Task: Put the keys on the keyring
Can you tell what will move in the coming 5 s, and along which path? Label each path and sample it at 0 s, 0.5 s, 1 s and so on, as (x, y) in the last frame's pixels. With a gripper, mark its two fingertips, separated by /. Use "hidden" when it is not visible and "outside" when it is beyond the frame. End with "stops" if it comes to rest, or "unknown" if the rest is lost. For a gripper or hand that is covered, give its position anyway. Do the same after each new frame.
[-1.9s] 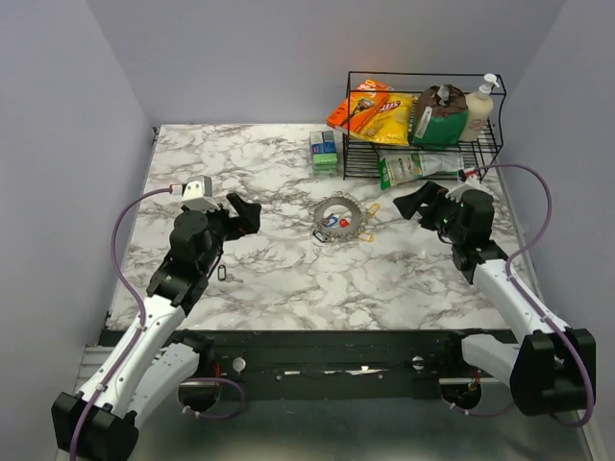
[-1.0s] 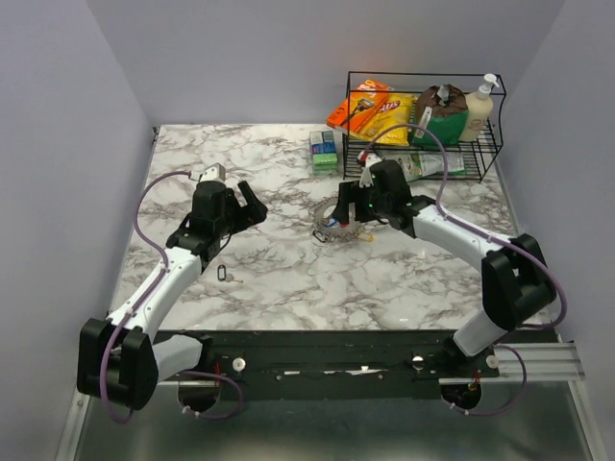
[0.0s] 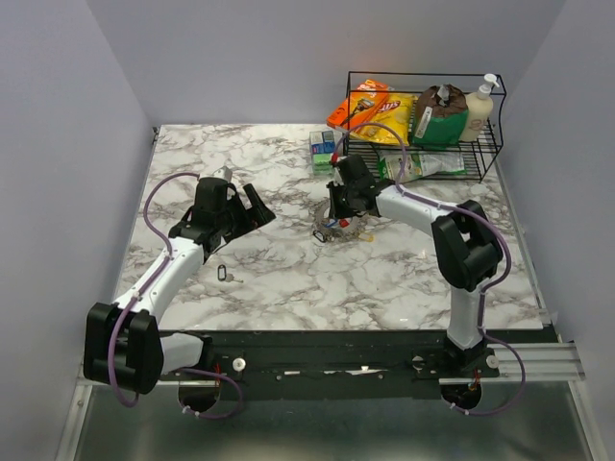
large metal keyring with tagged keys: (339, 218) (339, 218) (339, 218) (336, 234) (334, 240) stops
robot's left gripper: (249, 226)/(273, 215) (252, 225)/(275, 214) (255, 226)/(278, 215) (254, 227)/(277, 216) (257, 225)/(279, 214) (259, 220)/(282, 208) (261, 241)/(284, 234) (265, 241)/(289, 231) (291, 239)/(315, 232) (293, 233)/(316, 229) (304, 233)/(327, 233)
robot's right gripper: (330, 217)/(330, 216) (336, 221)/(336, 221) (337, 227)/(337, 227) (335, 244)/(335, 244) (338, 225)/(338, 225) (344, 209)/(344, 209) (355, 223)/(355, 223) (350, 225)/(350, 225) (346, 234)/(346, 234) (346, 235)/(346, 235) (357, 230)/(357, 230)

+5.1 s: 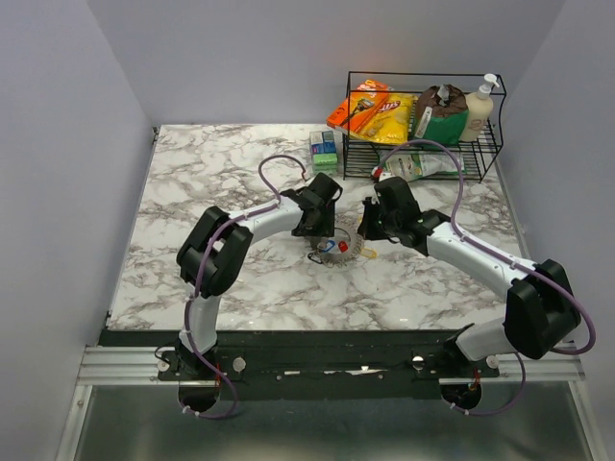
large metal keyring with tagged keys: (336, 240) (336, 240) (326, 238) (320, 242) (316, 246) stops
robot's left gripper: (306, 234)/(326, 235) (305, 233)/(322, 234) (292, 234)/(307, 235) (275, 247)/(300, 250) (275, 230)/(303, 231) (269, 241)/(295, 239) (272, 242)/(297, 239) (270, 241)/(295, 238) (262, 242)/(287, 240) (269, 244)/(292, 243) (291, 246)/(311, 249)
robot's right gripper: (359, 230)/(359, 230) (360, 231)/(360, 231) (361, 232)/(361, 232) (362, 233)/(362, 233) (356, 236)/(356, 236) (350, 241)/(351, 241) (343, 249)/(352, 247) (336, 252)/(351, 250) (331, 254)/(347, 251) stops

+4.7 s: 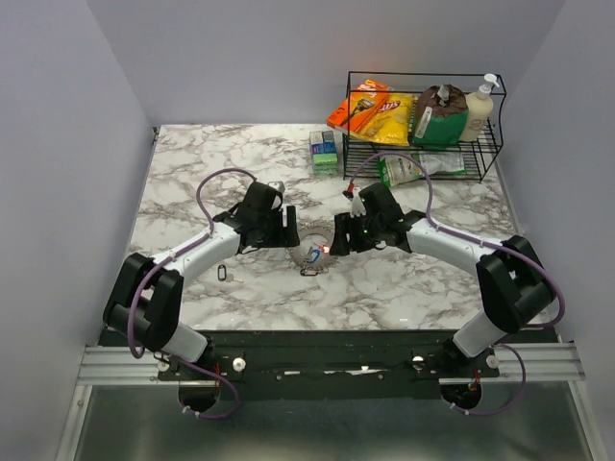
robot's left gripper: (276, 242)/(299, 242) (298, 250)/(313, 252) (305, 255)/(318, 258) (310, 255)/(323, 258) (309, 255)/(323, 259) (305, 255)/(323, 259) (302, 254)/(320, 259) (295, 250)/(316, 254) (290, 251)/(311, 255) (284, 251)/(305, 253) (279, 252)/(301, 253)
robot's right gripper: (330, 253)/(346, 249) (330, 253)/(346, 249) (331, 255)/(345, 251) (332, 257)/(344, 255) (332, 261)/(341, 259) (330, 266)/(336, 265) (326, 266)/(326, 266) (322, 272)/(322, 272) (325, 248)/(326, 248) (335, 241)/(337, 241) (333, 243)/(340, 241)

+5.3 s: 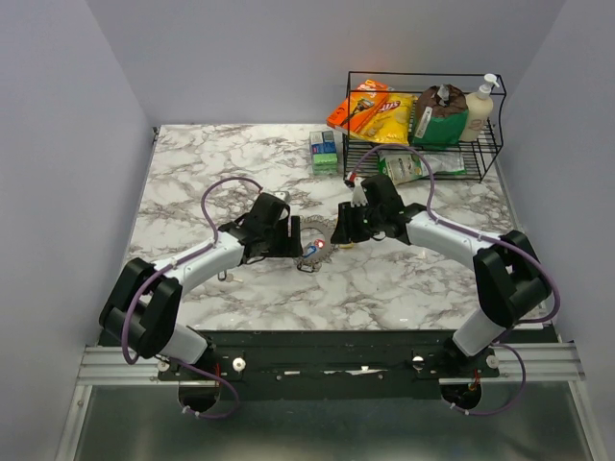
large metal keyring with tagged keys: (312, 241) (314, 242) (316, 243) (323, 254) (327, 262) stops
robot's left gripper: (280, 251)/(302, 251) (310, 228)/(327, 230) (327, 241)/(344, 244) (336, 262)/(351, 267) (332, 273)/(351, 281) (310, 237)/(331, 239) (285, 250)/(304, 247) (289, 257)/(308, 252) (294, 257)/(310, 251) stops
robot's right gripper: (331, 241)/(340, 239) (341, 238)/(351, 238) (361, 240)/(371, 241) (361, 240)/(371, 240) (361, 240)/(371, 240) (358, 240)/(367, 240) (352, 240)/(361, 240) (348, 247)/(357, 247) (346, 253)/(355, 254) (344, 258)/(353, 258) (341, 262)/(349, 262)

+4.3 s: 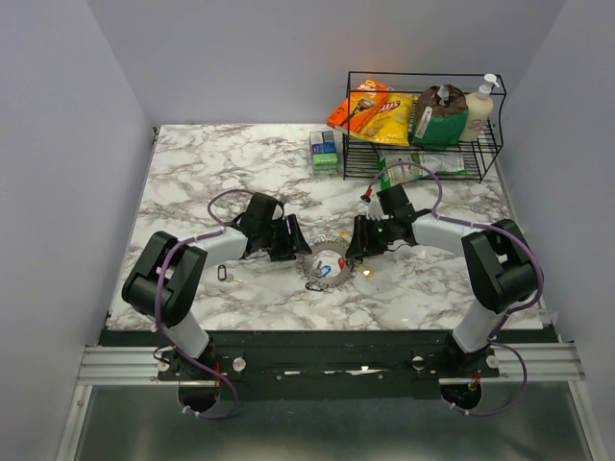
robot's left gripper: (297, 256)/(311, 251) (297, 256)/(311, 251) (285, 253)/(302, 249) (279, 255)/(296, 251) (275, 256)/(293, 253) (273, 255)/(291, 252) (268, 256)/(287, 254) (267, 255)/(286, 253) (266, 256)/(285, 254) (270, 254)/(289, 252) (275, 257)/(292, 254)
robot's right gripper: (346, 256)/(354, 256) (341, 261)/(350, 261) (343, 258)/(351, 259) (344, 251)/(353, 251) (339, 238)/(347, 238) (330, 234)/(338, 233) (319, 234)/(326, 234) (322, 235)/(329, 234) (326, 236)/(333, 236) (337, 245)/(344, 244) (335, 273)/(342, 271)

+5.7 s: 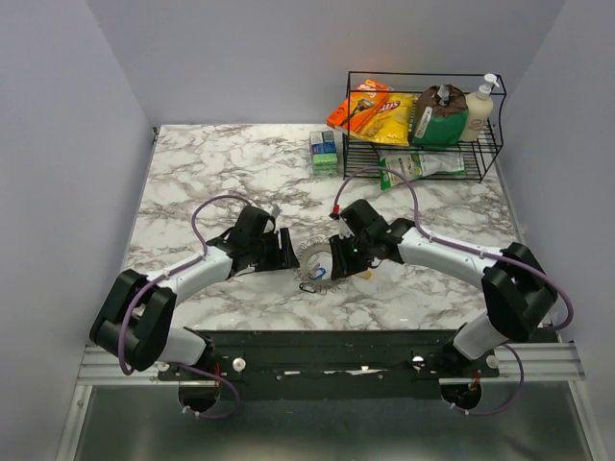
robot's left gripper: (282, 266)/(299, 264) (287, 270)/(303, 269) (285, 272)/(301, 271) (282, 271)/(299, 271) (279, 272)/(296, 272) (273, 264)/(289, 260) (262, 266)/(274, 258) stops
robot's right gripper: (332, 278)/(340, 275) (325, 285)/(333, 282) (320, 284)/(329, 280) (316, 287)/(325, 284) (313, 285)/(321, 282) (300, 270)/(308, 266) (287, 275)/(294, 268) (293, 280)/(300, 273) (294, 284)/(300, 277) (298, 279)/(302, 275) (298, 275)/(303, 270)

